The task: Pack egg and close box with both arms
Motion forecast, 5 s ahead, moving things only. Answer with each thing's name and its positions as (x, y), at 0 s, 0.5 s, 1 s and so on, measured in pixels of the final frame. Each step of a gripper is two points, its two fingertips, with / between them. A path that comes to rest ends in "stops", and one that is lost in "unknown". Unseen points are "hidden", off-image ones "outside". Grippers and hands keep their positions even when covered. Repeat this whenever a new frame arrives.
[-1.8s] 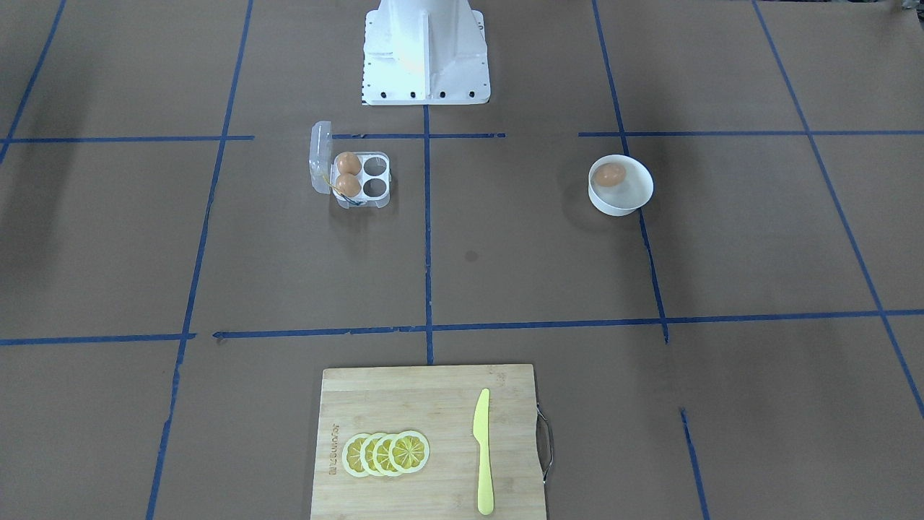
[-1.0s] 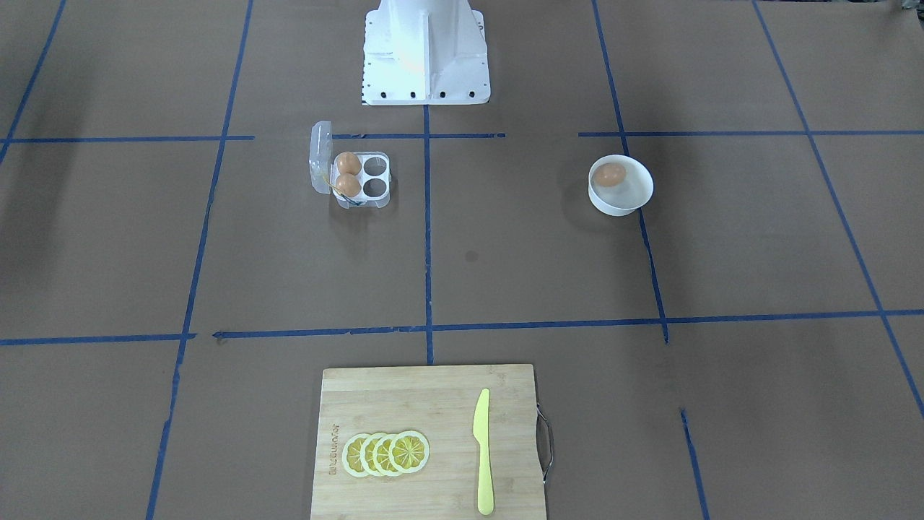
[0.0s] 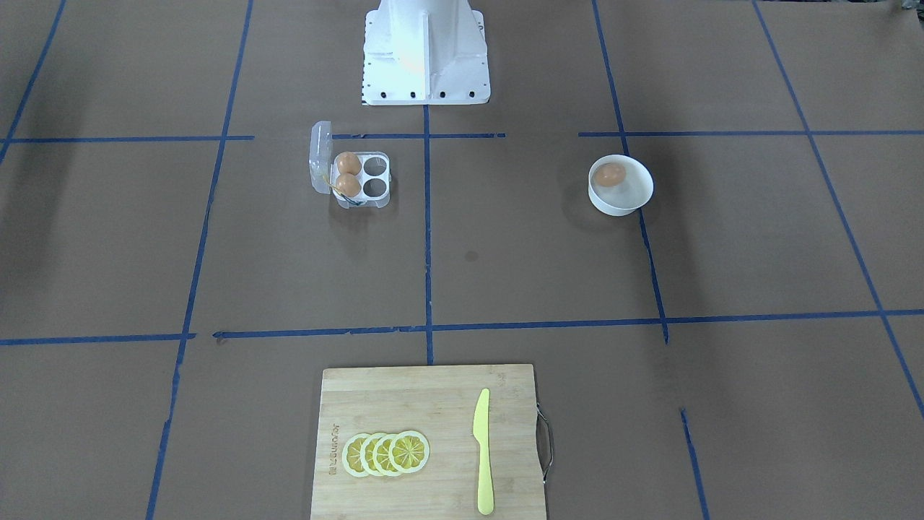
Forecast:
robot's left gripper: outside outside/(894, 186) (788, 203)/(743, 163) (707, 185)/(674, 150) (649, 181)/(623, 153) (636, 180)/(615, 158) (632, 179)/(612, 158) (632, 183)/(612, 162) (630, 185)/(610, 164) (627, 188)/(610, 171) (626, 188)/(610, 172)

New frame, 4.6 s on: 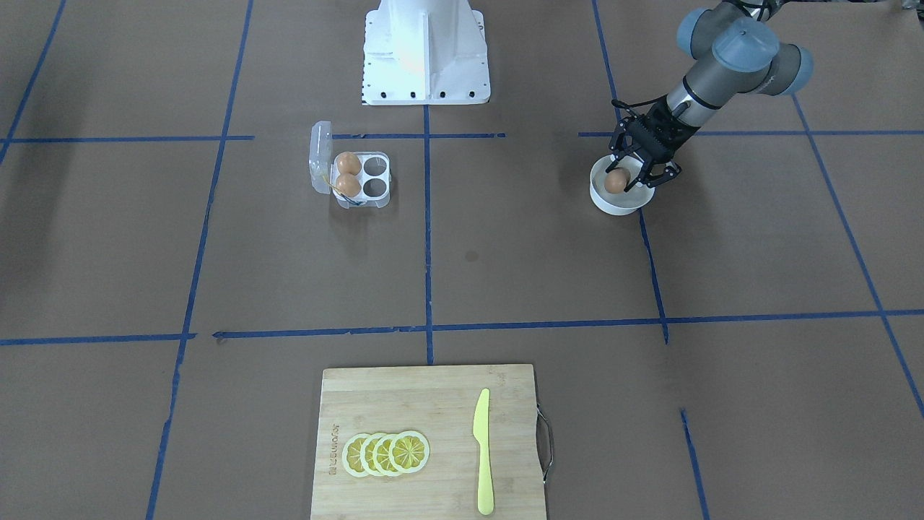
brown egg: (616, 181) (592, 185) (567, 190) (543, 195) (470, 190) (419, 180) (370, 169) (371, 175) (372, 182) stops
robot's left gripper: (627, 188)/(610, 171) (624, 190)/(608, 174) (609, 207)/(592, 188) (554, 209)/(538, 186) (480, 205)/(467, 184) (405, 189)/(397, 170) (378, 180)/(370, 161) (373, 171)/(366, 153) (374, 172)/(365, 148) (371, 167)/(361, 143) (388, 182)/(367, 144)

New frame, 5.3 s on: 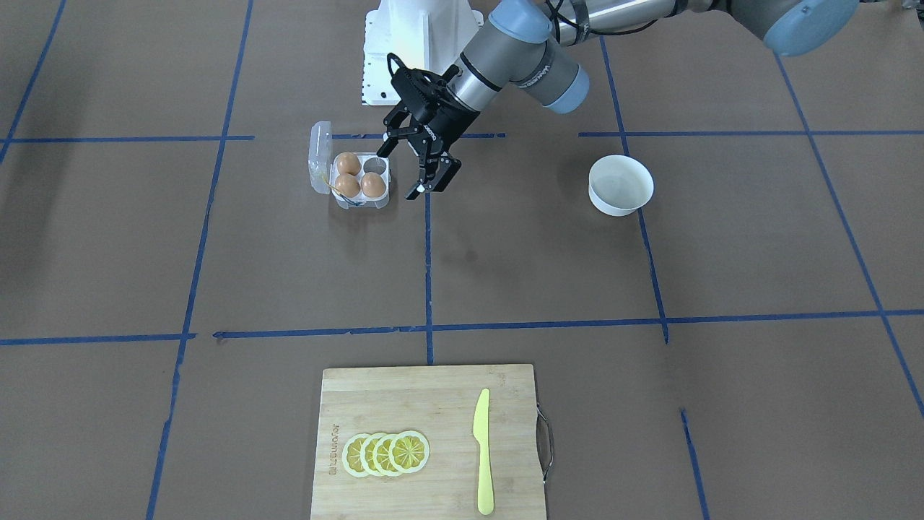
robot's left gripper: (430, 208)/(402, 171) (587, 248)/(536, 217) (801, 255)/(731, 234) outside outside outside outside outside stops
robot's right gripper: outside outside outside outside outside outside (95, 186)/(49, 197) (218, 185)/(208, 186) (337, 162)/(337, 162) (355, 158)/(354, 158) (275, 181)/(263, 181)

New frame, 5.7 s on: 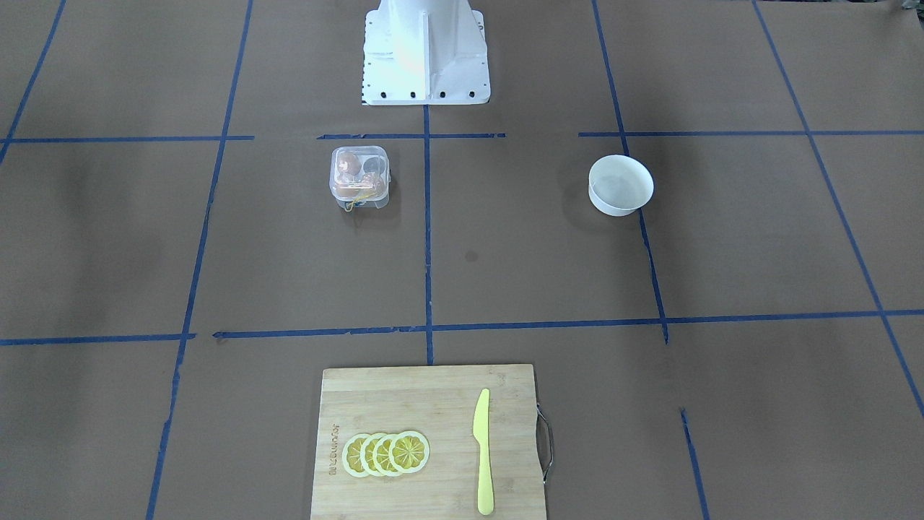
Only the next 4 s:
robot's right gripper: (2, 210)/outside outside outside stops

